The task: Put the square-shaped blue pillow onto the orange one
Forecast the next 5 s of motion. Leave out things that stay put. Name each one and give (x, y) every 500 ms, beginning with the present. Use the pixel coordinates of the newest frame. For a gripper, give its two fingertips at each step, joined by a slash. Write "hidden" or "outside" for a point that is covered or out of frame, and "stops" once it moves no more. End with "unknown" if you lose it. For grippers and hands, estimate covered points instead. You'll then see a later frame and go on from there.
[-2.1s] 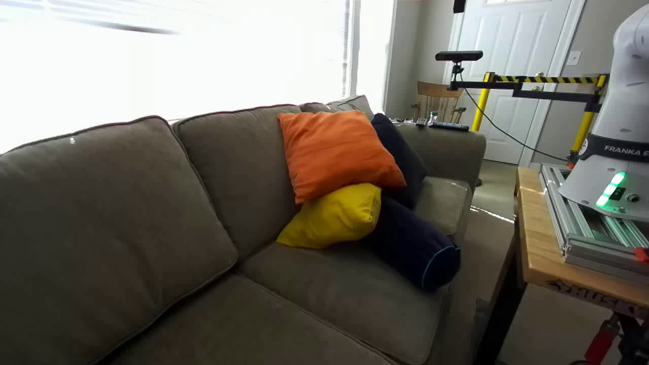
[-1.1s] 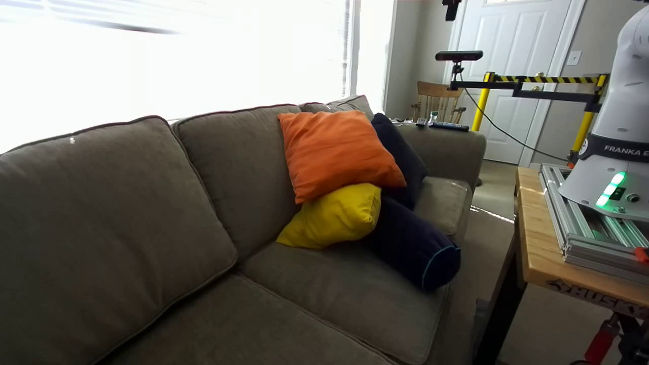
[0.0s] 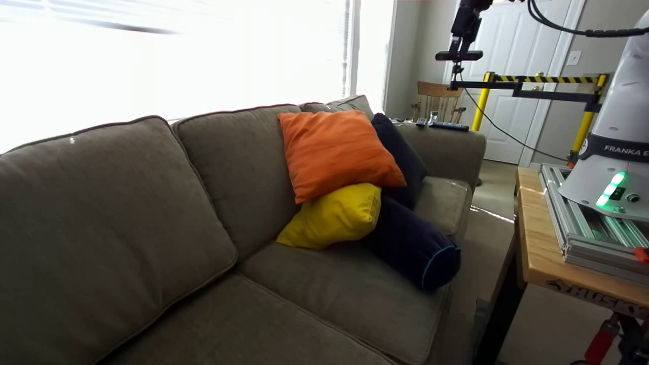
gripper: (461, 57)/(452, 54) (476, 54)/(463, 53) (467, 49)/(458, 51) (459, 48)/(450, 55) (450, 57)/(439, 63) (452, 74)/(441, 81) (452, 79)/(440, 86) (453, 83)/(441, 90) (441, 85)/(429, 93) (425, 92)/(414, 99) (414, 103)/(403, 111)

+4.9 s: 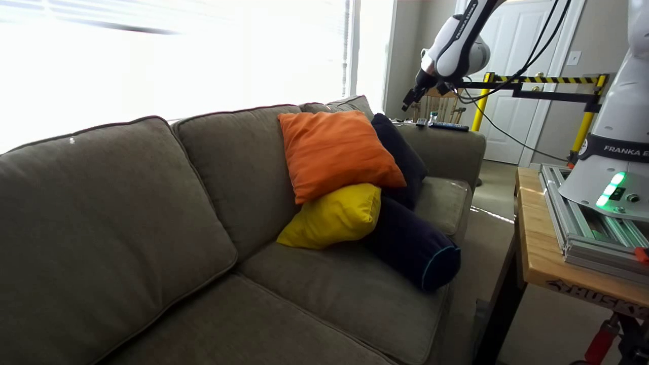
gripper: (415, 102)/(404, 109) (411, 110)/(400, 119) (410, 113)/(400, 122) (412, 113)/(401, 121) (402, 117)/(391, 125) (400, 128)/(389, 136) (395, 132)/(385, 140) (390, 137)/(379, 145) (387, 140)/(378, 148) (383, 142)/(379, 146) (382, 143)/(381, 143)

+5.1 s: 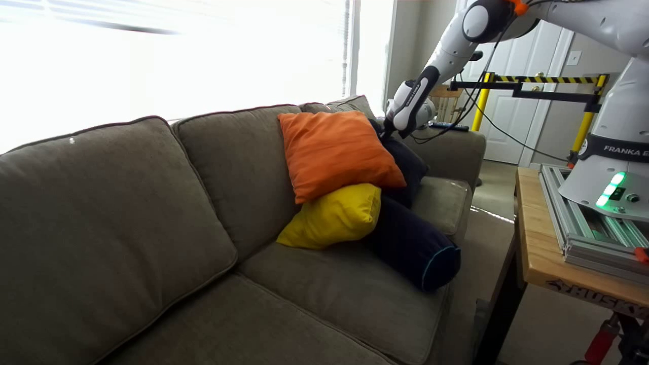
gripper: (382, 143)/(381, 143) (379, 137)/(377, 139) (373, 116)/(366, 121) (379, 119)/(367, 125) (386, 122)/(371, 126) (387, 119)/(372, 124) (391, 120)/(374, 124) (384, 126)/(366, 129) (380, 131)/(362, 132) (377, 135)/(363, 135) (376, 138)/(370, 138)

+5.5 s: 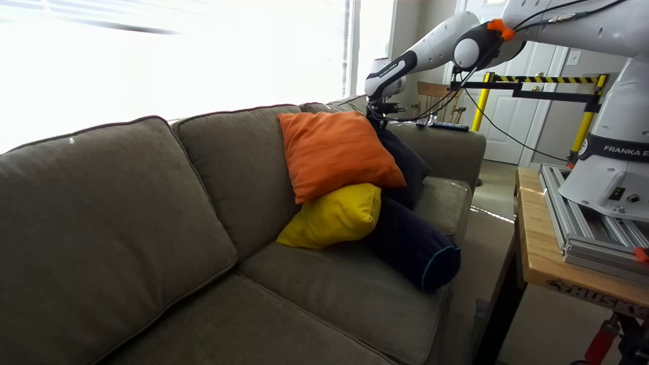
square dark blue pillow: (389, 161) (389, 159) (388, 157) (387, 150) (385, 140) (383, 131) (382, 122) (379, 113) (377, 104) (372, 97) (368, 89)
gripper: (375, 137)/(373, 137) (375, 132)/(373, 132) (378, 124)/(376, 124) (382, 115)/(381, 116) (387, 104)/(385, 104) (390, 95)/(388, 95) (390, 83)/(388, 83) (386, 69)/(384, 69) (384, 59)/(382, 59) (378, 52)/(376, 52) (370, 44)/(368, 44)

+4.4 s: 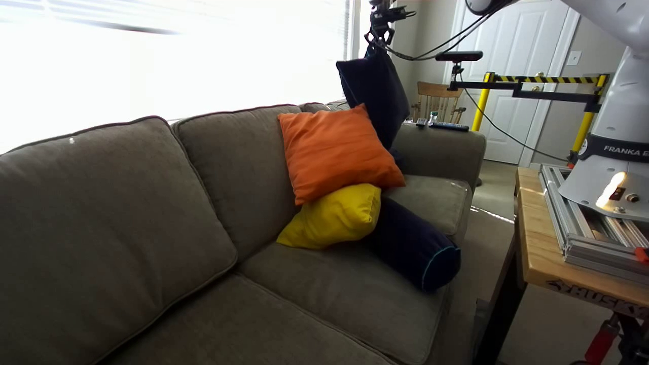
square dark blue pillow: (373, 98) (368, 91) (365, 84) (362, 77) (357, 68) (352, 73) (340, 84) (334, 89) (328, 93) (325, 102) (328, 113)
orange pillow: (337, 154) (336, 153) (335, 152) (335, 152) (334, 151) (334, 154) (337, 161) (339, 164) (339, 165) (340, 168) (343, 170)
gripper: (380, 53)/(378, 53) (372, 46)/(370, 46) (365, 35)/(363, 36) (360, 26)/(358, 26) (352, 16)/(350, 16) (343, 21)/(341, 22) (329, 47)/(327, 47) (321, 55)/(319, 55) (314, 58)/(313, 58) (309, 79)/(308, 80) (313, 100)/(312, 100)

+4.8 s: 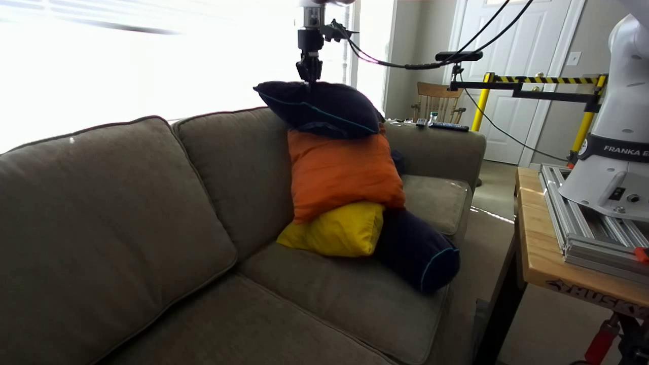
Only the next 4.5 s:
square dark blue pillow: (327, 109) (331, 119) (337, 125) (334, 122) (334, 124) (335, 127) (336, 129) stops
orange pillow: (342, 169) (346, 171) (350, 172) (347, 173) (350, 172) (353, 171) (357, 172) stops
gripper: (311, 93)/(310, 93) (320, 109)/(318, 110) (327, 125)/(326, 125) (328, 120)/(327, 121) (334, 119)/(333, 119) (341, 132)/(340, 132) (346, 141)/(345, 142) (350, 145)/(350, 146) stops

